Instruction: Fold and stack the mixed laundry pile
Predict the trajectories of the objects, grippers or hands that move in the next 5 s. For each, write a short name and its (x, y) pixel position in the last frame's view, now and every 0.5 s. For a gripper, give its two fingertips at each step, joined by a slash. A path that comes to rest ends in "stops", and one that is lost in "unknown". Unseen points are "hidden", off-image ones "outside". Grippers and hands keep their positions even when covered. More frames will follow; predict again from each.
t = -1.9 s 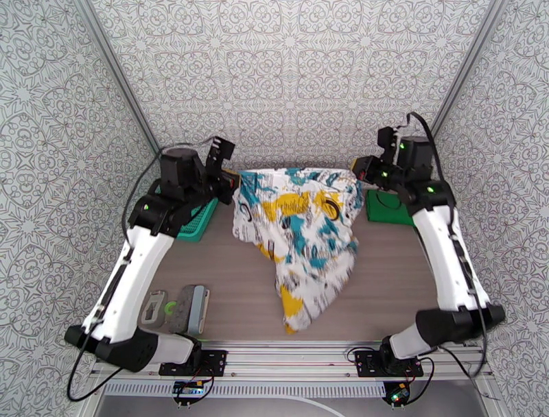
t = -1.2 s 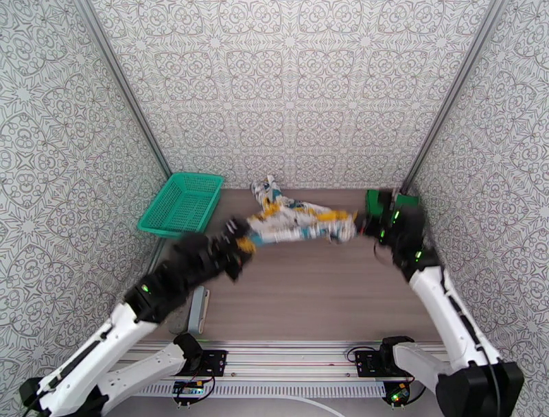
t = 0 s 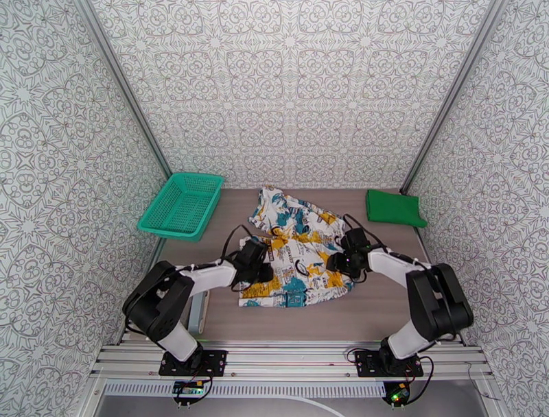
left gripper: (273, 275)/(273, 278) (277, 246)/(277, 250) (284, 221)/(284, 224) (277, 218)/(277, 221) (268, 220)/(268, 223) (279, 229)/(279, 233) (279, 258)/(279, 262) (269, 292)/(269, 295) (263, 300)/(263, 303) (258, 292)/(258, 296) (254, 287)/(254, 291)
right gripper: (327, 264)/(327, 268) (335, 241)/(335, 245) (338, 225)/(338, 228) (336, 218)/(336, 221) (340, 215)/(340, 218) (340, 241)/(340, 244) (341, 263)/(341, 267) (340, 263)/(340, 266) (339, 259)/(339, 262) stops

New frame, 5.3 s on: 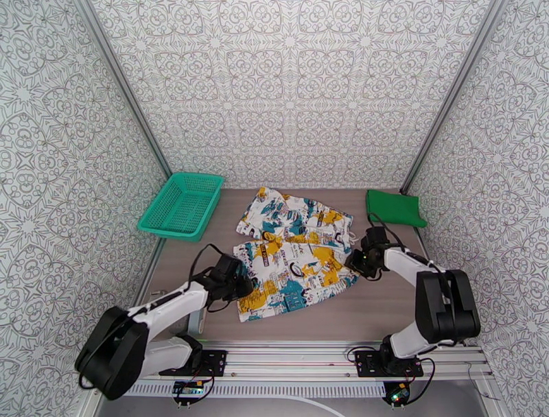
white, teal and yellow printed shorts: (291, 253) (291, 253) (291, 253) (290, 253) (289, 252) (289, 252) (289, 252) (289, 252) (290, 252) (295, 254) (299, 243)
left gripper: (252, 287)/(252, 291) (261, 211)/(261, 215) (262, 208)/(262, 212) (258, 207)/(257, 210) (253, 222)/(254, 228) (249, 261)/(256, 273) (246, 291)/(258, 306) (249, 303)/(259, 314) (251, 307)/(253, 309) (246, 293)/(247, 296) (247, 255)/(248, 257)
right gripper: (345, 262)/(345, 265) (340, 215)/(340, 218) (337, 214)/(337, 217) (339, 211)/(339, 214) (344, 220)/(348, 226) (351, 249)/(364, 261) (353, 262)/(366, 277) (353, 264)/(361, 276) (355, 268)/(356, 271) (358, 274)/(359, 277) (361, 265)/(362, 267)

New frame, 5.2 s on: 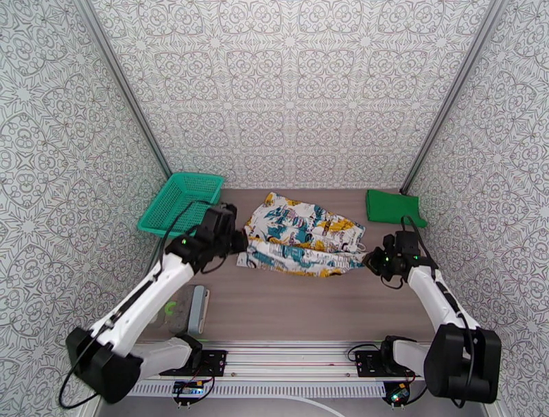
white, teal and yellow printed shorts: (300, 239) (296, 229) (296, 224) (298, 223) (299, 223) (300, 223) (302, 222) (304, 222) (304, 224) (305, 235) (305, 257)
left gripper: (248, 239)/(248, 242) (258, 194)/(258, 196) (266, 182)/(266, 185) (264, 184)/(267, 189) (264, 181)/(268, 188) (270, 189)/(272, 194) (276, 203)/(276, 207) (277, 200)/(277, 203) (278, 213)/(278, 216) (275, 231)/(275, 235) (269, 254)/(269, 257)
right gripper: (363, 261)/(364, 263) (360, 234)/(361, 236) (356, 224)/(357, 226) (355, 217)/(359, 226) (354, 208)/(360, 220) (352, 207)/(358, 218) (349, 210)/(355, 222) (354, 202)/(361, 214) (344, 215)/(350, 224) (341, 231)/(347, 240) (344, 251)/(350, 260)

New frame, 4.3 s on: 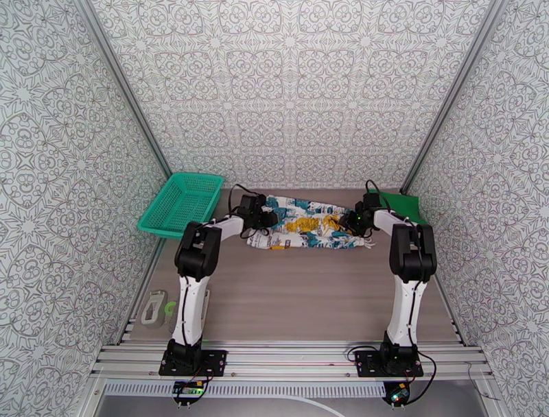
white, teal and yellow printed shorts: (305, 225) (305, 247) (305, 258) (306, 260) (306, 260) (306, 260) (306, 259) (304, 257) (302, 254) (300, 253) (295, 256)
left gripper: (278, 220)/(278, 223) (271, 244)/(271, 248) (269, 250)/(269, 253) (285, 252)/(285, 255) (311, 260)/(311, 264) (315, 257)/(315, 260) (309, 251)/(309, 254) stops
right gripper: (339, 221)/(345, 230) (343, 243)/(349, 251) (347, 249)/(354, 258) (351, 249)/(359, 258) (364, 266)/(383, 287) (363, 271)/(379, 295) (363, 270)/(371, 283) (362, 263)/(365, 268) (356, 239)/(358, 242) (343, 226)/(344, 229) (320, 231)/(322, 234)

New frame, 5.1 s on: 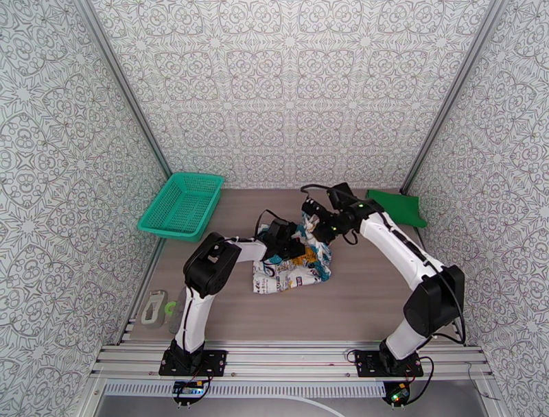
white, teal and yellow printed shorts: (293, 257) (287, 258) (280, 259) (281, 260) (282, 261) (291, 260) (290, 259) (289, 258) (285, 259) stops
left gripper: (305, 251)/(305, 255) (297, 243)/(297, 246) (299, 241)/(299, 245) (303, 242)/(303, 245) (306, 243)/(306, 246) (313, 241)/(313, 244) (283, 228)/(283, 231) (266, 248)/(266, 252) (258, 248)/(258, 252) (245, 236)/(245, 239) (259, 241)/(259, 244)
right gripper: (314, 233)/(316, 236) (308, 232)/(310, 234) (305, 231)/(306, 233) (298, 236)/(300, 238) (291, 241)/(293, 244) (299, 244)/(300, 246) (296, 242)/(298, 245) (279, 237)/(281, 240) (267, 242)/(271, 246) (272, 234)/(280, 241) (282, 239)/(289, 245)

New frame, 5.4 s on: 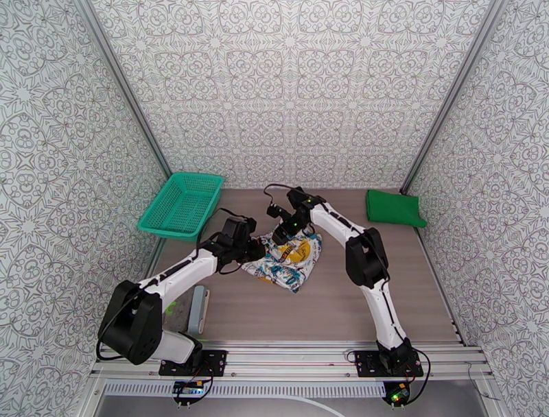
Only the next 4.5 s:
left gripper: (264, 251)/(264, 254) (263, 254)/(263, 257) (269, 254)/(269, 257) (288, 256)/(288, 259) (298, 262)/(298, 266) (294, 272)/(294, 275) (293, 277)/(293, 281) (291, 283)/(291, 286) (299, 267)/(299, 270) (310, 258)/(309, 262)
right gripper: (274, 239)/(280, 245) (278, 239)/(281, 243) (282, 233)/(285, 236) (290, 234)/(293, 237) (303, 241)/(306, 245) (309, 247)/(312, 251) (311, 243)/(315, 247) (314, 239)/(317, 243) (320, 221)/(322, 225) (328, 214)/(329, 218)

